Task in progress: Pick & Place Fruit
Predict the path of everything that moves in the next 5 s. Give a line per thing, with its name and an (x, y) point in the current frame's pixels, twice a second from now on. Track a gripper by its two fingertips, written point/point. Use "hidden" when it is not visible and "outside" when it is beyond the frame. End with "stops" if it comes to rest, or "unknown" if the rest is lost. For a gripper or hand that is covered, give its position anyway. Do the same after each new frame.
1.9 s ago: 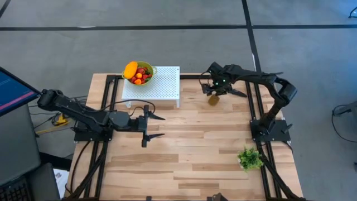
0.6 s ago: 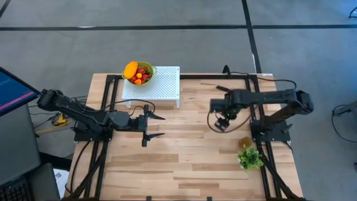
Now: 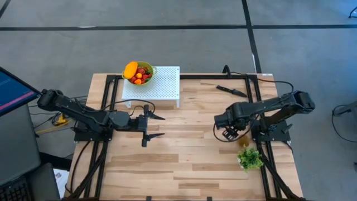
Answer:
brown kiwi: (244, 141) (244, 142) (243, 141) (243, 140) (230, 140) (208, 140) (197, 138) (193, 133) (189, 129) (188, 126) (188, 126)
robot's left gripper: (165, 120)/(165, 133) (165, 119)/(165, 133) (165, 120)/(165, 133) (165, 120)/(165, 133) (165, 120)/(165, 133) (165, 120)/(165, 134) (171, 133)/(168, 145) (174, 126)/(176, 140) (179, 121)/(179, 133) (186, 121)/(186, 134) (191, 118)/(190, 130)
robot's right gripper: (236, 132)/(243, 125) (241, 145)/(248, 138) (237, 148)/(244, 142) (234, 146)/(241, 141) (234, 146)/(239, 141) (205, 149)/(207, 144) (193, 148)/(192, 142) (191, 146)/(189, 139) (186, 138)/(184, 130) (184, 133)/(182, 125) (185, 135)/(182, 127)

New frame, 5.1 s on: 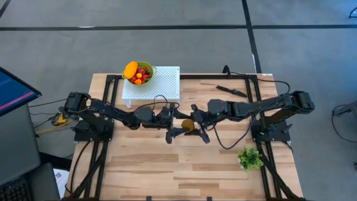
brown kiwi: (188, 126) (188, 125) (187, 126) (175, 113) (155, 87) (142, 65) (150, 68) stops
robot's left gripper: (191, 118)/(190, 130) (191, 121)/(190, 129) (191, 122)/(190, 131) (182, 113)/(182, 122) (149, 74)/(155, 81) (141, 61)/(148, 66) (149, 63)/(155, 68) (148, 62)/(156, 69) (145, 62)/(154, 71) (170, 106)/(171, 119) (176, 126)/(175, 139)
robot's right gripper: (184, 134)/(182, 127) (184, 134)/(181, 125) (186, 135)/(184, 126) (191, 132)/(190, 122) (190, 127)/(190, 117) (190, 127)/(190, 117) (190, 127)/(190, 117) (190, 127)/(190, 117) (194, 119)/(196, 110) (216, 96)/(223, 90) (221, 88)/(230, 84)

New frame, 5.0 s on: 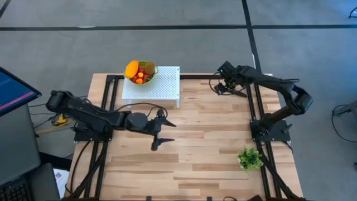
black knife: (232, 92) (232, 92) (232, 92) (231, 94) (228, 99) (223, 104) (211, 102) (200, 99) hidden hidden hidden
robot's left gripper: (176, 126)/(175, 139) (177, 127)/(176, 140) (177, 127)/(176, 140) (177, 127)/(176, 139) (177, 127)/(176, 139) (176, 127)/(175, 139) (161, 118)/(159, 131) (152, 112)/(150, 126) (156, 117)/(154, 130) (167, 126)/(165, 139) (183, 138)/(179, 150)
robot's right gripper: (221, 88)/(230, 84) (223, 93)/(231, 88) (219, 93)/(225, 89) (216, 97)/(222, 93) (218, 97)/(219, 95) (210, 98)/(211, 96) (196, 99)/(197, 97) (185, 101)/(184, 97) (181, 109)/(179, 106) (190, 138)/(188, 135) (191, 154)/(188, 151)

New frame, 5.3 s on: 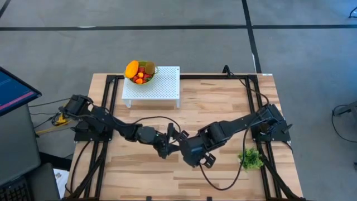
robot's left gripper: (187, 139)/(184, 148) (178, 138)/(176, 150) (158, 125)/(157, 138) (154, 122)/(153, 136) (154, 122)/(153, 136) (162, 124)/(163, 136) (171, 123)/(175, 134) (174, 125)/(178, 134) (175, 125)/(180, 133) (175, 128)/(180, 136) (175, 129)/(179, 135)
robot's right gripper: (190, 156)/(187, 153) (193, 150)/(191, 146) (175, 137)/(173, 134) (176, 135)/(175, 132) (174, 134)/(172, 128) (198, 126)/(198, 121) (210, 110)/(210, 108) (221, 101)/(221, 101) (245, 96)/(245, 95) (255, 96)/(255, 95) (255, 95)/(255, 95)

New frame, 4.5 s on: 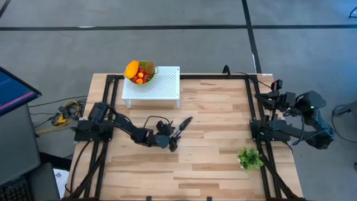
black knife: (181, 130) (181, 129) (182, 127) (185, 113) (175, 90) (169, 82) (168, 85) stops
robot's left gripper: (175, 128)/(180, 136) (175, 129)/(179, 135) (176, 131)/(178, 133) (182, 126)/(184, 129) (169, 92)/(172, 95) (164, 85)/(167, 87) (164, 87)/(167, 89) (163, 85)/(169, 89) (167, 115)/(168, 120) (146, 136)/(146, 136) (140, 134)/(140, 134)
robot's right gripper: (255, 96)/(255, 95) (255, 95)/(255, 95) (255, 95)/(255, 95) (255, 95)/(255, 95) (255, 95)/(255, 95) (255, 95)/(255, 95) (255, 95)/(255, 95) (255, 95)/(255, 95) (255, 95)/(255, 95) (255, 95)/(255, 95) (228, 121)/(227, 121)

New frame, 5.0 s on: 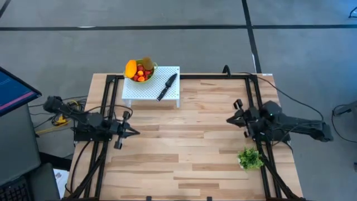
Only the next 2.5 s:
robot's left gripper: (140, 134)/(140, 134) (140, 129)/(140, 129) (142, 120)/(142, 120) (144, 121)/(144, 122) (144, 121)/(144, 121) (140, 117)/(140, 117)

